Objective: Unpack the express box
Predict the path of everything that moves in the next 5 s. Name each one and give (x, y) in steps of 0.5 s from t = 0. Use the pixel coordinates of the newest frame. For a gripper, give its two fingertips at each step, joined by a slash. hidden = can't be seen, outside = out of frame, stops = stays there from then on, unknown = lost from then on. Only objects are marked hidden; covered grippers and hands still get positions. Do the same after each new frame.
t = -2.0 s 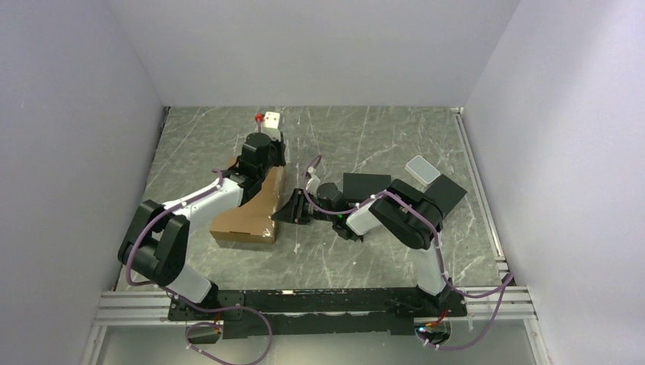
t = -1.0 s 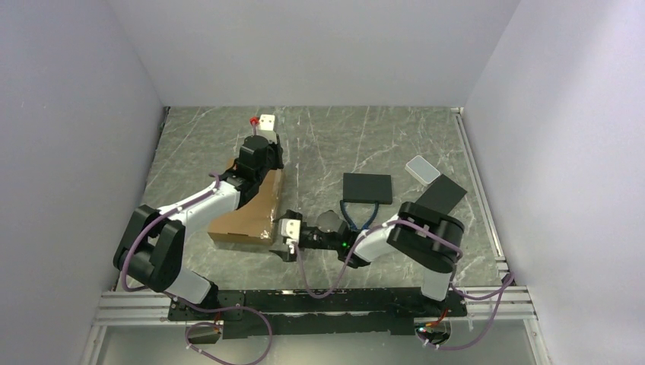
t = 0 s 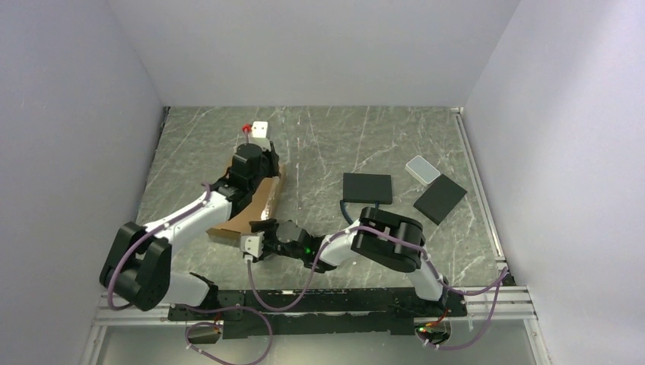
robot's left gripper: (272, 156)/(277, 157) (268, 169)/(274, 169) (270, 171)/(275, 171) (270, 172)/(275, 173) (271, 174)/(276, 175) (271, 179)/(276, 181) (268, 188)/(274, 189) (268, 196)/(273, 198) (268, 201)/(273, 203) stops
robot's right gripper: (248, 239)/(250, 223) (254, 238)/(259, 214) (295, 213)/(316, 191) (285, 161)/(305, 170) (277, 177)/(290, 186) (278, 177)/(284, 182) (278, 177)/(283, 181) (280, 173)/(284, 177) (282, 165)/(285, 169) stops

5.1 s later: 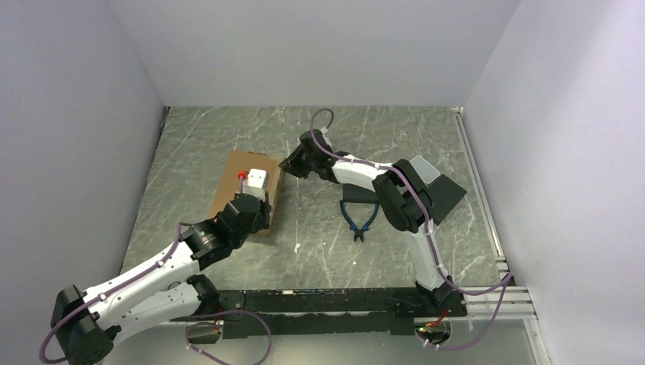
red and black utility knife: hidden hidden hidden hidden hidden hidden (329, 222) (332, 238) (332, 241) (334, 236) (335, 236)
robot's left gripper: (265, 205)/(270, 206) (263, 206)/(268, 207) (261, 206)/(266, 207) (268, 187)/(274, 188) (261, 151)/(268, 152) (274, 176)/(279, 177) (337, 216)/(341, 216) (337, 233)/(341, 232) (334, 237)/(340, 236) (324, 216)/(347, 216) (229, 154)/(262, 156)
robot's right gripper: (282, 165)/(286, 168) (282, 165)/(286, 168) (282, 163)/(286, 167) (283, 161)/(298, 168) (316, 151)/(339, 147) (347, 190)/(371, 185) (368, 169)/(395, 165) (370, 179)/(396, 176) (370, 180)/(396, 177) (369, 180)/(395, 177) (359, 172)/(384, 176)

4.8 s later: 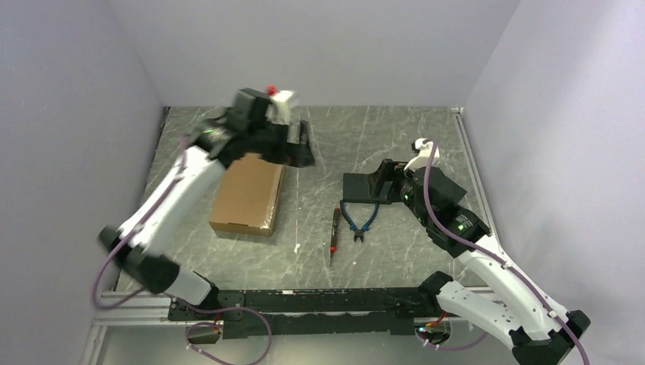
robot's left gripper: (288, 158)/(315, 163) (186, 189)/(216, 179) (206, 190)/(225, 181) (210, 198)/(228, 189) stops
robot's right gripper: (368, 175)/(396, 175) (321, 183)/(342, 188) (274, 201)/(287, 205) (275, 203)/(283, 206) (278, 203)/(285, 206) (286, 206)/(293, 208) (289, 201)/(299, 202) (286, 170)/(299, 173) (283, 166)/(295, 169) (288, 167)/(297, 170) (292, 168)/(300, 171)

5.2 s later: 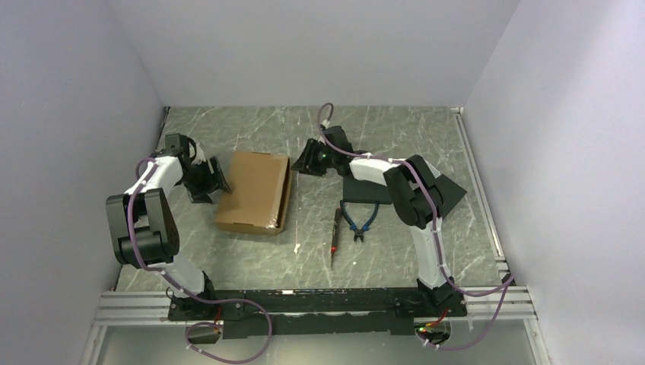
brown cardboard box: (254, 193) (255, 190) (257, 188) (259, 187) (262, 187) (265, 183) (287, 159) (308, 135) (322, 121) (289, 174) (290, 180)
robot's left gripper: (212, 201)/(230, 192) (213, 200)/(231, 191) (215, 199)/(233, 190) (215, 199)/(233, 190) (215, 198)/(233, 190) (215, 198)/(233, 189) (203, 196)/(226, 189) (215, 183)/(241, 175) (230, 192)/(252, 181) (197, 202)/(219, 187) (183, 226)/(203, 200)
robot's right gripper: (294, 168)/(301, 171) (289, 161)/(299, 163) (286, 155)/(295, 154) (287, 152)/(294, 151) (291, 155)/(298, 156) (296, 179)/(308, 181) (290, 192)/(294, 194) (301, 173)/(301, 173) (317, 130)/(317, 129) (284, 187)/(284, 187) (274, 215)/(291, 194)

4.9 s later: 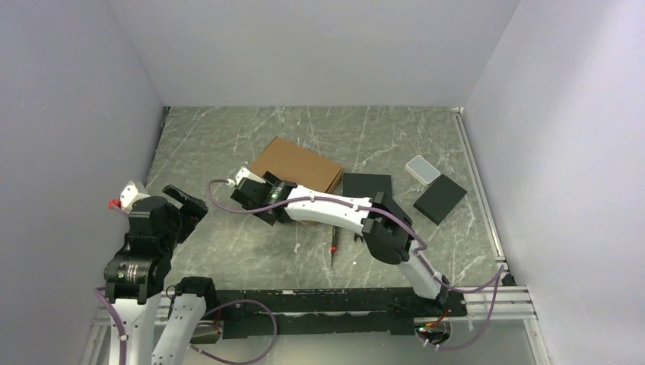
brown cardboard box: (290, 180) (290, 180) (290, 180) (290, 180) (290, 179) (288, 179) (284, 180) (277, 186) (271, 188) (264, 190) (281, 185)
robot's left gripper: (181, 226)/(202, 201) (228, 210)/(239, 185) (261, 222)/(265, 199) (271, 208)/(273, 195) (274, 189)/(275, 182) (272, 179)/(273, 176) (269, 177)/(269, 177) (264, 182)/(264, 182) (262, 184)/(262, 184) (218, 178)/(238, 156) (237, 199)/(252, 181)
robot's right gripper: (275, 210)/(289, 192) (304, 183)/(328, 173) (323, 190)/(347, 184) (322, 194)/(345, 188) (310, 225)/(327, 198) (308, 213)/(326, 185) (304, 207)/(324, 180) (272, 198)/(295, 172) (282, 190)/(285, 186) (285, 174)/(285, 173) (304, 162)/(305, 162)

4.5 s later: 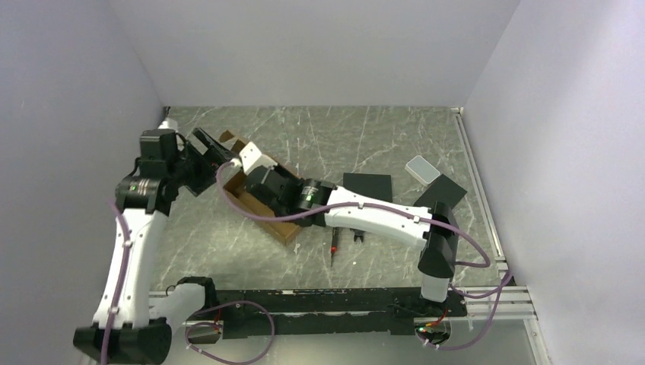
brown cardboard box: (264, 190) (282, 185) (299, 181) (303, 175) (307, 171) (308, 170) (308, 170) (308, 171) (307, 171) (303, 170) (293, 165)
clear packet with blue item: hidden hidden (300, 180) (308, 180) (312, 183) (314, 185) (314, 186) (311, 186) (300, 175) (269, 157) (213, 169)
robot's left gripper: (217, 178)/(237, 156) (238, 199)/(253, 181) (276, 190)/(286, 176) (294, 198)/(303, 185) (309, 195)/(320, 184) (311, 199)/(322, 190) (309, 198)/(323, 190) (312, 194)/(319, 192) (300, 178)/(307, 178) (246, 153)/(255, 151) (207, 180)/(216, 179)
robot's right gripper: (285, 174)/(286, 173) (304, 162)/(305, 162) (302, 163)/(303, 163) (323, 152)/(323, 153) (336, 149)/(337, 149) (341, 149)/(341, 150) (342, 150)/(342, 150) (343, 149)/(344, 149) (341, 150)/(341, 150) (336, 150)/(337, 150) (317, 139)/(318, 139)

